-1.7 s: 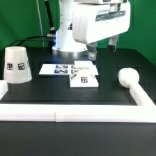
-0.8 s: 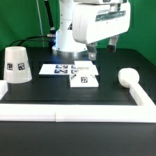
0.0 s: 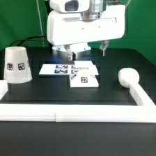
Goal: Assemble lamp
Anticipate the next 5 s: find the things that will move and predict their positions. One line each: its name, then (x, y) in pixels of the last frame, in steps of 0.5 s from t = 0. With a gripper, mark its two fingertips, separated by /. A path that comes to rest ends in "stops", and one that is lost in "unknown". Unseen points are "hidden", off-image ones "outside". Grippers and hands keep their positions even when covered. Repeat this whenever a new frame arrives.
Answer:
white lamp base: (84, 75) (84, 75) (84, 75) (84, 75) (84, 75) (83, 75) (83, 76) (83, 76) (88, 79) (98, 86) (108, 94)
gripper: (74, 60)/(98, 56) (73, 59)/(100, 57) (72, 60)/(97, 59) (72, 60)/(97, 60) (70, 64)/(93, 63) (70, 68)/(93, 67) (74, 68)/(91, 67) (74, 68)/(91, 67) (77, 71)/(95, 69) (87, 77)/(107, 76) (99, 85)/(120, 84)

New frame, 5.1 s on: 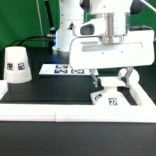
white lamp base: (111, 95) (118, 98) (119, 98) (121, 99) stops
gripper: (101, 87)/(123, 85) (110, 89)/(132, 87) (112, 89)/(134, 87) (106, 81)/(133, 79) (110, 69)/(134, 66) (118, 66)/(143, 64) (117, 69)/(141, 67) (123, 70)/(145, 68) (121, 70)/(144, 68) (121, 72)/(144, 70) (119, 73)/(141, 71)

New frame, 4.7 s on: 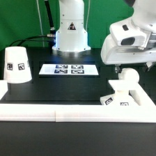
white light bulb: (128, 78) (128, 78) (128, 78) (128, 78) (128, 78) (127, 74) (122, 61) (122, 59) (115, 55) (110, 53) (111, 51)
gripper: (121, 73)/(143, 71) (118, 72)/(139, 71) (118, 76)/(140, 74) (116, 80)/(137, 79) (118, 81)/(135, 80) (116, 80)/(134, 78) (110, 63)/(129, 59) (111, 65)/(130, 61) (105, 61)/(125, 57) (101, 51)/(122, 49) (96, 54)/(116, 54)

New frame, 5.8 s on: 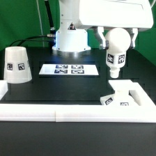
white light bulb: (117, 50) (120, 52) (123, 54) (126, 57) (127, 61) (127, 63) (127, 64) (126, 64) stops
gripper: (107, 48)/(128, 49) (111, 48)/(131, 48) (112, 52)/(133, 52) (116, 57)/(136, 57) (118, 61)/(137, 61) (118, 61)/(138, 61) (113, 62)/(138, 62) (114, 55)/(139, 55) (113, 52)/(138, 52) (116, 55)/(141, 53) (116, 59)/(141, 55)

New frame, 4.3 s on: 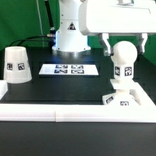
white light bulb: (124, 63) (125, 64) (126, 64) (126, 64) (126, 64) (126, 64) (127, 65) stops
gripper: (114, 55)/(138, 54) (117, 57)/(142, 53) (115, 63)/(139, 59) (117, 62)/(137, 59) (115, 61)/(140, 59) (115, 60)/(140, 61) (117, 61)/(137, 62) (115, 61)/(140, 62) (111, 62)/(141, 61) (111, 63)/(140, 60) (117, 63)/(138, 59)

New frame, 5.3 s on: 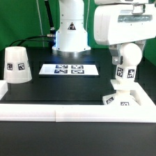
gripper: (120, 63)/(136, 59) (122, 63)/(133, 60) (120, 63)/(137, 60) (116, 62)/(141, 61) (114, 62)/(140, 62) (115, 62)/(140, 63) (111, 62)/(143, 62) (111, 63)/(140, 60) (116, 66)/(136, 61) (121, 66)/(131, 61) (122, 66)/(129, 62)

